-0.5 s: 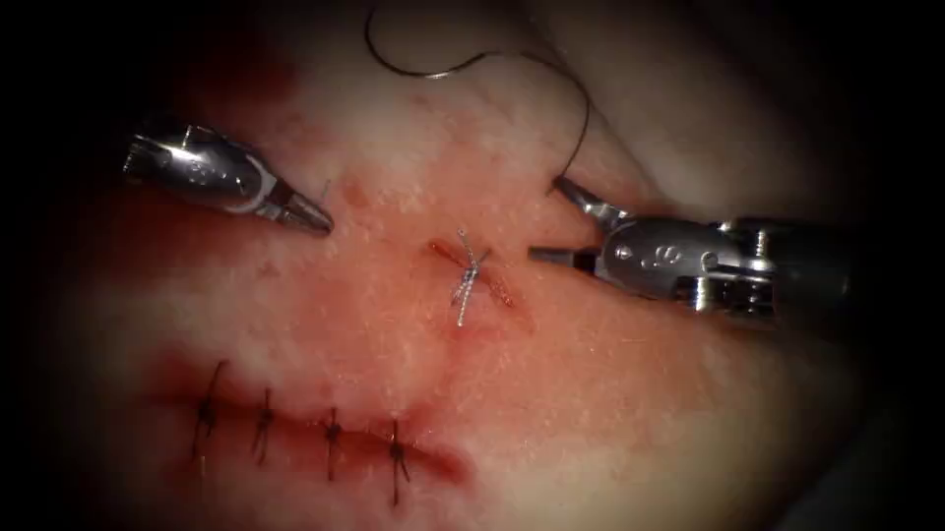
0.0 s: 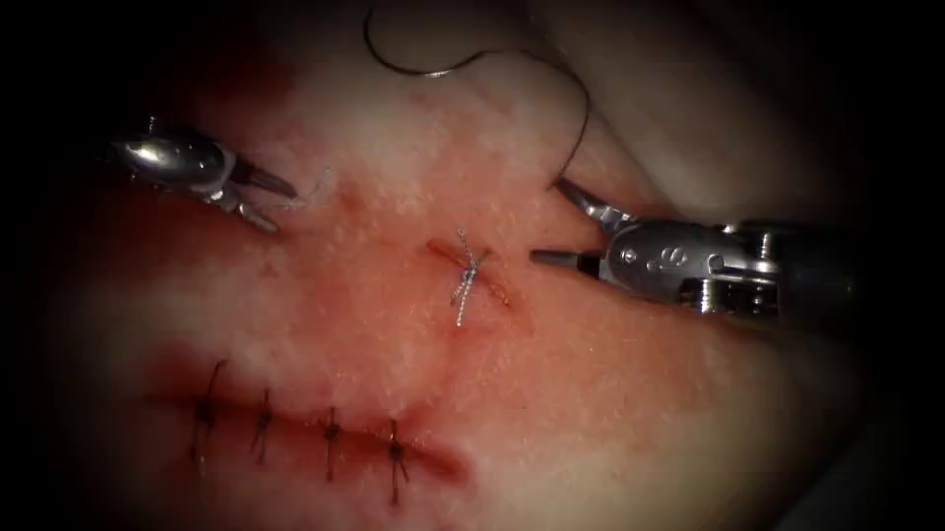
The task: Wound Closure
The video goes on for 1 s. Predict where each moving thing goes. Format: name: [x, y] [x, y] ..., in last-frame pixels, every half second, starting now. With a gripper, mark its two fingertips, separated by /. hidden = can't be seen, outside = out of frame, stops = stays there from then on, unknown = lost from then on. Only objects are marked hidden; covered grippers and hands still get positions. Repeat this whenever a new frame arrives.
left gripper: [295, 193]/[276, 230] [244, 158]/[223, 204] [305, 168]/[288, 227]
right gripper: [558, 181]/[532, 255] [558, 181]/[532, 255] [574, 212]/[555, 295]

